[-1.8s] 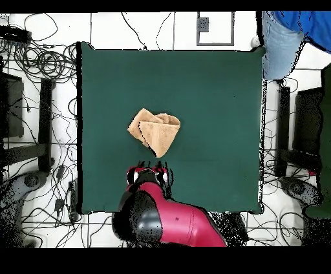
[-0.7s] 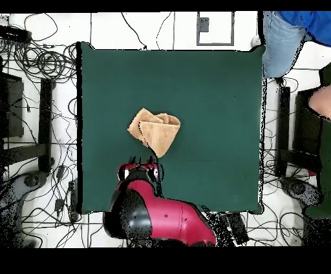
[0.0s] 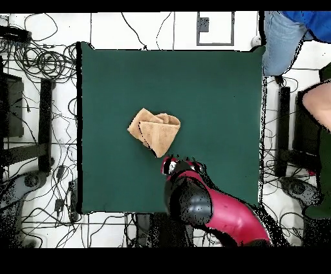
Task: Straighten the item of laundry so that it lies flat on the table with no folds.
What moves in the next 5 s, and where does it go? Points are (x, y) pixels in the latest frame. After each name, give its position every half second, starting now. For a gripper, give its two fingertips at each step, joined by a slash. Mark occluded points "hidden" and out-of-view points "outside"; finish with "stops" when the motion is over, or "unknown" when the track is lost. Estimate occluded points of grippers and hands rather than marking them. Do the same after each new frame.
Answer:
gripper: (174, 155)/(185, 157) (183, 155)/(193, 158) (176, 164)/(186, 166) (196, 159)/(206, 161) (197, 158)/(207, 160) (182, 146)/(192, 146) (172, 135)/(182, 136) (173, 128)/(184, 130) (172, 127)/(182, 130) (170, 132)/(178, 135) (165, 129)/(173, 132)

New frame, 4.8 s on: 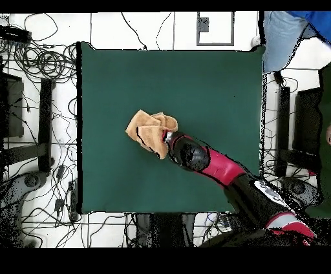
gripper: (165, 131)/(174, 134) (168, 128)/(168, 128) (162, 128)/(162, 128) (159, 127)/(161, 128) (158, 126)/(167, 129) (160, 126)/(169, 129) (167, 126)/(176, 128) (172, 126)/(181, 126) stops

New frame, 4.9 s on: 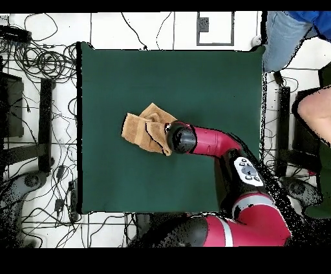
gripper: (173, 126)/(183, 127) (170, 129)/(179, 130) (163, 125)/(172, 128) (152, 123)/(161, 128) (148, 125)/(157, 131) (157, 124)/(167, 125) (173, 116)/(183, 115) (178, 115)/(188, 116) (178, 116)/(187, 119) stops

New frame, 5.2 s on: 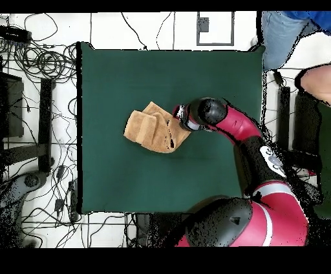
tan towel: (156, 128) (155, 129) (154, 132) (153, 134) (155, 133) (155, 134) (155, 135) (155, 135) stops
gripper: (175, 116)/(183, 120) (173, 119)/(181, 123) (166, 128)/(175, 129) (168, 131)/(178, 132) (168, 130)/(178, 131) (169, 130)/(178, 131) (167, 135)/(177, 136) (168, 135)/(179, 136) (166, 135)/(177, 136) (171, 142)/(181, 142) (173, 152)/(183, 152)

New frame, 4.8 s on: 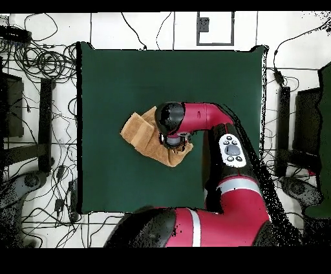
tan towel: (156, 136) (157, 138) (158, 139) (155, 138) (146, 136) (133, 138) (126, 142) stops
gripper: (171, 146)/(181, 146) (174, 152)/(183, 153) (174, 152)/(183, 153) (165, 148)/(174, 151) (145, 144)/(153, 149) (125, 151)/(133, 156) (105, 160)/(112, 164) (101, 164)/(109, 168) (106, 169)/(115, 171) (117, 172)/(128, 173) (125, 169)/(135, 172)

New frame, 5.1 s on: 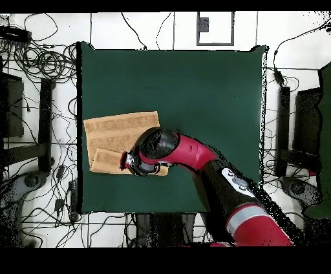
gripper: (125, 169)/(135, 171) (131, 167)/(141, 170) (150, 141)/(159, 142) (157, 113)/(166, 115) (152, 123)/(161, 126) (152, 123)/(161, 126) (153, 121)/(161, 126) (152, 122)/(160, 126) (144, 123)/(153, 127) (148, 122)/(158, 124) (160, 119)/(169, 119)

